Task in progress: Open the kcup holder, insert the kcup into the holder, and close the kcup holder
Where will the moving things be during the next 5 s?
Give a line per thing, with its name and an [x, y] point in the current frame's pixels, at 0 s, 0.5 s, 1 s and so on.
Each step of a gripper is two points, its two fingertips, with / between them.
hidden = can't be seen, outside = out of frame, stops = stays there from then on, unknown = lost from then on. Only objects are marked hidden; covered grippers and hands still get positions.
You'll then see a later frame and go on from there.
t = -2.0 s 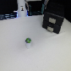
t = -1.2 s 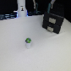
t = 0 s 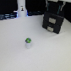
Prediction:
black k-cup holder drawer with beige handle: [54, 17] [54, 17] [54, 17] [54, 17] [54, 17] [54, 17] [54, 18] [53, 20] [53, 22] [52, 25] [52, 26]
robot gripper with teal finger pads: [48, 11]/[58, 14] [50, 13]/[59, 16] [50, 18]/[59, 22] [49, 20]/[57, 24] [48, 21]/[57, 25] [49, 20]/[56, 23] [49, 21]/[56, 24] [48, 24]/[55, 27] [47, 27]/[54, 30] [45, 30]/[53, 33] [44, 32]/[53, 36]

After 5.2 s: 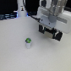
robot gripper with teal finger pads: [44, 33]/[53, 36] [43, 31]/[52, 36] [42, 29]/[50, 36] [40, 27]/[48, 37] [37, 28]/[42, 39] [33, 29]/[36, 41] [30, 33]/[32, 44] [28, 37]/[29, 48] [28, 40]/[29, 48] [28, 42]/[29, 46] [31, 36]/[32, 40]

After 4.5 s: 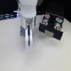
white k-cup with green lid: hidden hidden [35, 28] [39, 21] [45, 15] [49, 15] [52, 14] [53, 15] [53, 17] [53, 18] [53, 18]
robot gripper with teal finger pads: [28, 42]/[29, 46] [31, 36]/[32, 40] [33, 29]/[34, 34] [39, 20]/[41, 25] [44, 14]/[48, 18] [47, 14]/[51, 17] [50, 14]/[55, 17] [51, 15]/[56, 17] [50, 17]/[56, 19] [50, 17]/[56, 20] [50, 18]/[55, 20]

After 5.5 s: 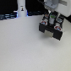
white k-cup with green lid: [52, 20] [52, 21] [51, 23] [51, 23] [51, 23] [51, 23] [51, 23] [51, 23] hidden hidden hidden
black k-cup holder drawer with beige handle: [52, 26] [52, 26] [52, 26] [52, 26] [52, 26] [52, 26] [52, 26] [52, 26] [52, 26] [52, 26] [53, 24]
robot gripper with teal finger pads: [50, 19]/[55, 22] [49, 20]/[55, 23] [49, 18]/[58, 22] [48, 15]/[59, 18] [46, 15]/[58, 18] [43, 18]/[55, 21] [41, 24]/[54, 28] [42, 32]/[54, 38] [42, 36]/[54, 39] [44, 37]/[55, 38] [46, 34]/[56, 35]

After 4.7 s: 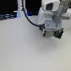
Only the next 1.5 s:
black k-cup holder drawer with beige handle: [52, 26] [53, 23] [53, 21] [54, 18]
robot gripper with teal finger pads: [45, 36]/[56, 37] [47, 33]/[57, 34] [49, 29]/[58, 29] [51, 26]/[58, 25]

